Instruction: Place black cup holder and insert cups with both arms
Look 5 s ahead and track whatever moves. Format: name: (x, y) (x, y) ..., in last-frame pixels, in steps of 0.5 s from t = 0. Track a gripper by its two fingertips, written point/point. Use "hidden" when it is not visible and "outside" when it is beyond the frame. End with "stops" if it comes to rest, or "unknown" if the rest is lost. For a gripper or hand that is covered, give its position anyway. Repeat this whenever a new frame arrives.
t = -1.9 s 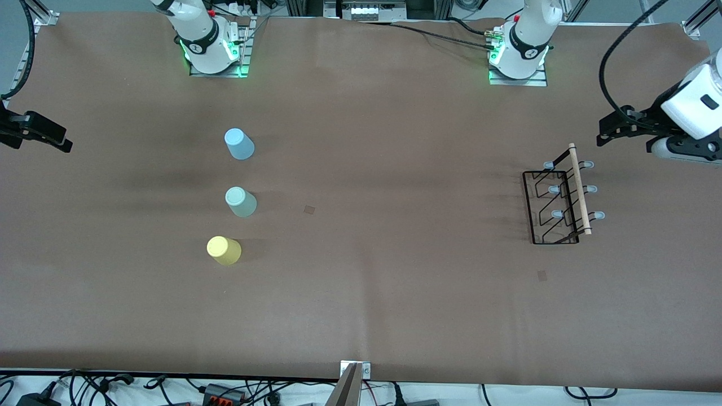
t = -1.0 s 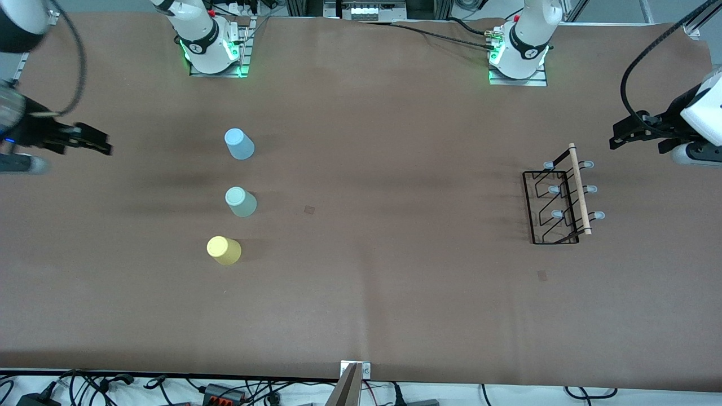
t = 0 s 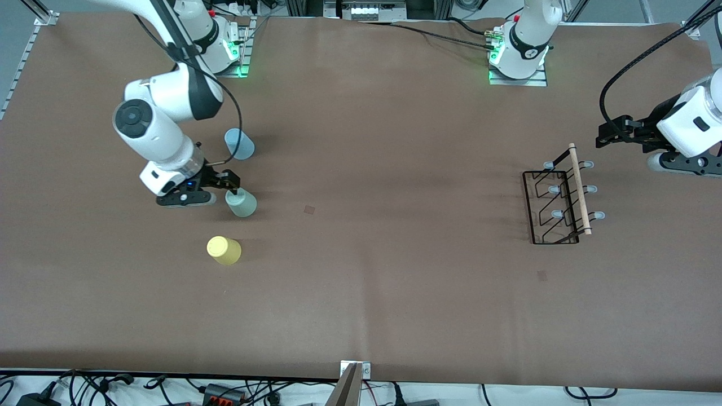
black wire cup holder with wooden handle: (561, 200) (561, 200) (561, 200) (561, 200) (562, 200) (556, 195) (485, 191) (390, 188) (369, 186) stops
pale green cup: (240, 202) (240, 202) (240, 202) (240, 203) (238, 205) (219, 197) (205, 188) (196, 181) (194, 181) (221, 173) (303, 134)
robot's left gripper: (598, 143)/(641, 148) (581, 169)/(621, 173) (574, 197)/(611, 200) (564, 188)/(592, 190) (574, 189)/(580, 189) (579, 181)/(586, 182) (476, 179)/(482, 180) (386, 175)/(392, 176) (361, 170)/(370, 172) (365, 167)/(400, 173) (477, 168)/(521, 169)
robot's right gripper: (202, 195)/(233, 193) (218, 200)/(247, 197) (222, 201)/(251, 198) (226, 202)/(249, 200) (227, 204)/(247, 202) (205, 196)/(228, 192) (178, 178)/(203, 174) (177, 179)/(202, 174) (175, 180)/(200, 176) (194, 176)/(218, 174) (293, 124)/(317, 128)

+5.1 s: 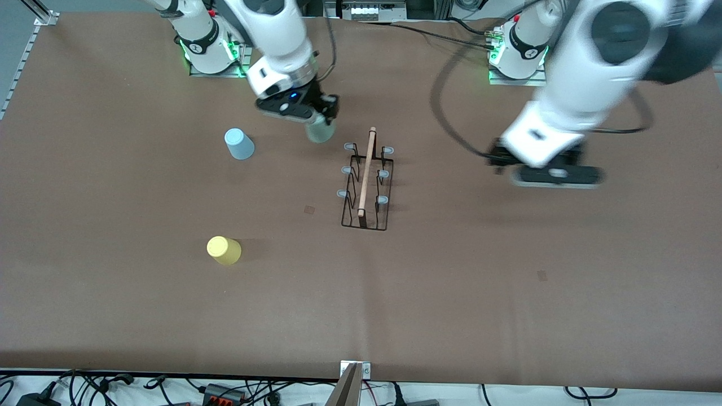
pale green cup: (318, 126) (342, 129) (347, 139) (350, 156) stops
yellow cup: (224, 250) (224, 250) (224, 250) (224, 250) (224, 250) (224, 250) (224, 250) (225, 250) (235, 248) (288, 216) (330, 194)
robot's left gripper: (498, 170)/(543, 171) (592, 168)/(637, 170) (607, 147)/(652, 150) (600, 145)/(647, 149) stops
robot's right gripper: (305, 118)/(328, 123) (330, 122)/(352, 126) (336, 133)/(357, 136) (332, 139)/(360, 143) (261, 160)/(296, 163) (194, 225)/(227, 222) (202, 246)/(233, 241) (207, 250)/(236, 245) (212, 254)/(234, 250) (287, 201)/(312, 202) (320, 186)/(344, 188)

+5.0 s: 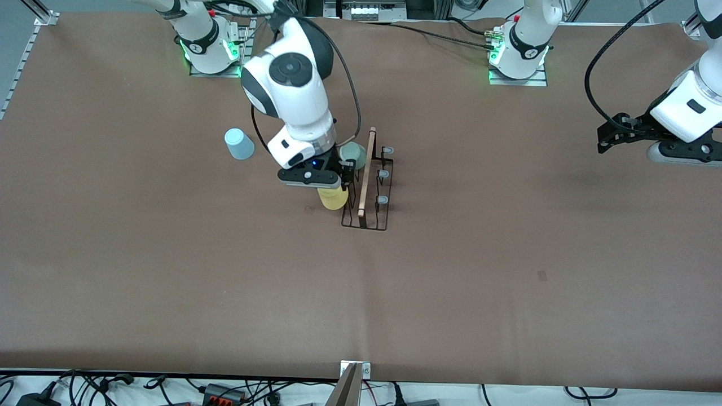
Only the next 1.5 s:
robot's right gripper: (320, 187)/(344, 189) (326, 192)/(349, 194) (298, 195)/(333, 198) (114, 165)/(156, 169)

